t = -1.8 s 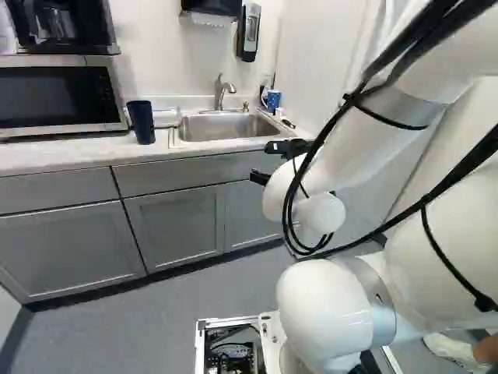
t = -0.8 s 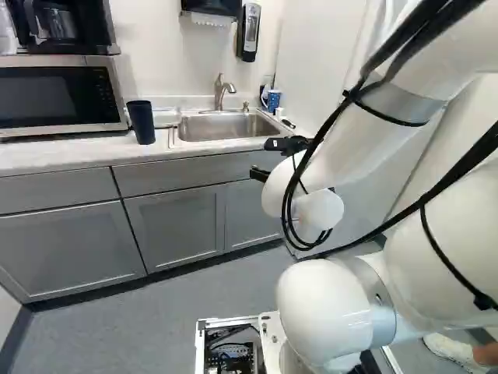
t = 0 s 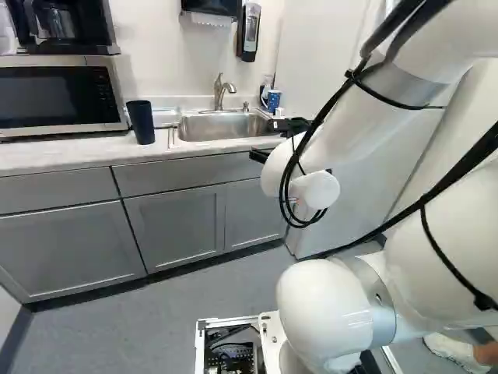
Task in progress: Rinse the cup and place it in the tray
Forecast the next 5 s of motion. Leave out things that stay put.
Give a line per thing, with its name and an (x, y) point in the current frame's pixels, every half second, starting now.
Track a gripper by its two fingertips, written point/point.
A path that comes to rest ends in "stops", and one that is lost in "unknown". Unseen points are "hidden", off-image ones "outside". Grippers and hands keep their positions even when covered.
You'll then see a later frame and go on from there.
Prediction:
black robot gripper: (251, 153)/(293, 159) (251, 143)/(293, 148) (251, 132)/(293, 137) (251, 120)/(293, 125) (249, 111)/(290, 116) (247, 104)/(288, 108) (244, 97)/(285, 101) (242, 92)/(283, 96) (239, 87)/(280, 91) (237, 80)/(278, 84) (235, 71)/(275, 75)

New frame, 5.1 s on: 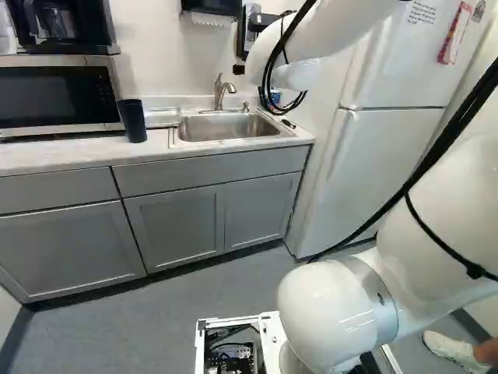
dark blue cup: (132, 121) (132, 121) (132, 121) (132, 121) (131, 122) (130, 124) (135, 125) (142, 124) (148, 124) (154, 124) (161, 124)
metal faucet lever: (219, 79) (219, 79) (219, 79) (219, 79) (219, 79) (221, 80) (227, 81) (236, 82) (247, 83) (257, 84) (267, 86)
black robot gripper: (234, 69)/(275, 73) (232, 61)/(272, 65) (230, 57)/(271, 61) stops

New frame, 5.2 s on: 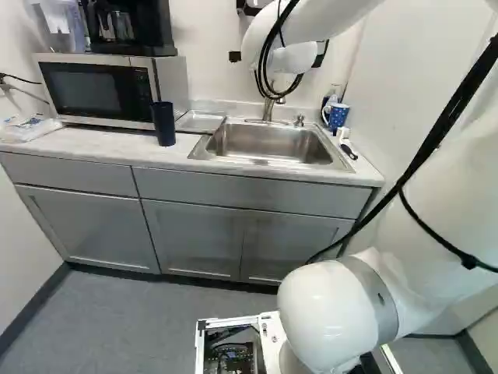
dark blue cup: (163, 124) (171, 125) (177, 125) stops
metal faucet lever: (271, 87) (281, 88) (291, 89) stops
black robot gripper: (230, 57)/(271, 61) (230, 57)/(271, 61) (230, 57)/(271, 61) (230, 57)/(271, 61) (234, 58)/(275, 62) (242, 64)/(282, 68) (251, 71)/(290, 75) (260, 78)/(298, 82) (262, 82)/(298, 86) (262, 83)/(297, 87) (263, 80)/(296, 83)

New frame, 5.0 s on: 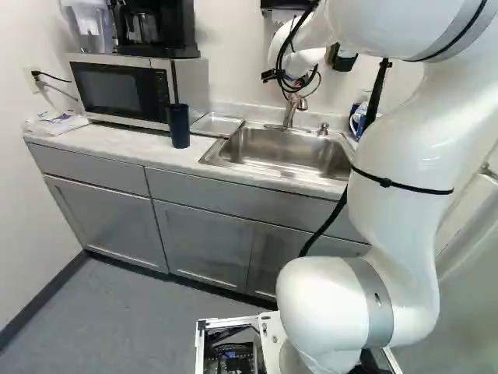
black robot gripper: (263, 79)/(296, 83) (264, 79)/(297, 82) (265, 78)/(299, 82) (270, 81)/(306, 84) (277, 87)/(314, 91) (280, 101)/(318, 105) (280, 117)/(318, 121) (279, 125)/(318, 129) (276, 127)/(315, 131) (264, 125)/(301, 127) (251, 119)/(288, 121)

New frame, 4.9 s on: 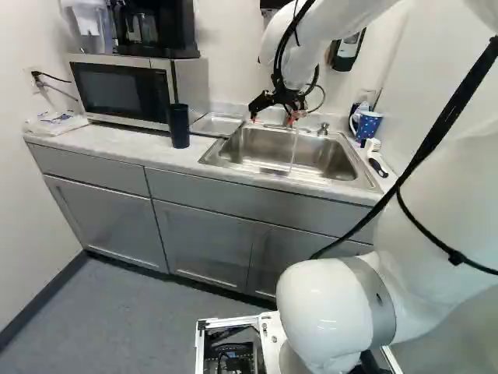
black robot gripper: (254, 121)/(290, 123) (241, 110)/(277, 111) (228, 100)/(265, 99) (214, 89)/(252, 87) (200, 83)/(237, 83) (183, 79)/(222, 78) (172, 80)/(211, 80) (167, 87)/(206, 87) (164, 92)/(203, 93) (161, 96)/(201, 97) (158, 100)/(198, 102)

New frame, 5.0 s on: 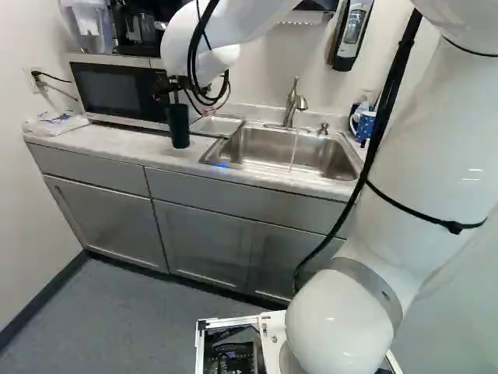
black robot gripper: (158, 100)/(198, 102) (157, 104)/(198, 107) (156, 107)/(197, 109) (154, 108)/(195, 111) (154, 109)/(195, 112) (154, 111)/(195, 114) (155, 114)/(197, 117) (156, 117)/(197, 121) (156, 120)/(196, 124) (156, 123)/(195, 127) (160, 127)/(194, 130)

